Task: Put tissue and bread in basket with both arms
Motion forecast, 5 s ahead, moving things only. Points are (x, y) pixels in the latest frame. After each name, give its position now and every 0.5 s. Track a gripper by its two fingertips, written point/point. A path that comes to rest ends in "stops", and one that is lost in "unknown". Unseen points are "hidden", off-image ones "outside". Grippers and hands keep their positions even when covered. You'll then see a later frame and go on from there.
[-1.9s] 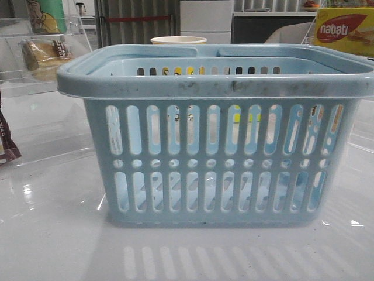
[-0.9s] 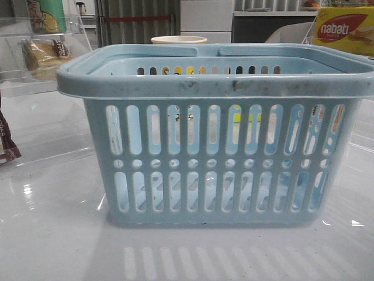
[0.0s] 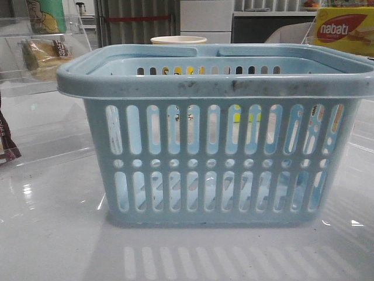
black tissue pack: hidden hidden hidden hidden hidden hidden hidden hidden (277, 2) (280, 101) (284, 169)

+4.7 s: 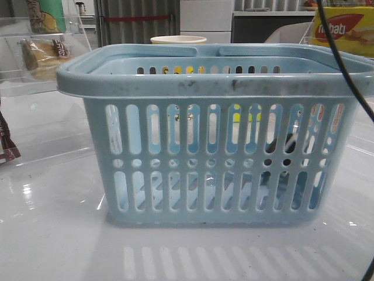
bread in clear wrapper: (48, 59) (48, 59) (48, 59) (48, 59) (48, 59) (50, 56) (73, 22) (132, 9) (188, 57) (167, 170) (167, 170)
black tissue pack: (282, 164) (285, 172) (288, 181) stops
left gripper: outside outside outside (52, 41)/(6, 49) (57, 57)/(21, 64) (46, 52)/(32, 57) outside outside (183, 6)/(167, 10) outside outside

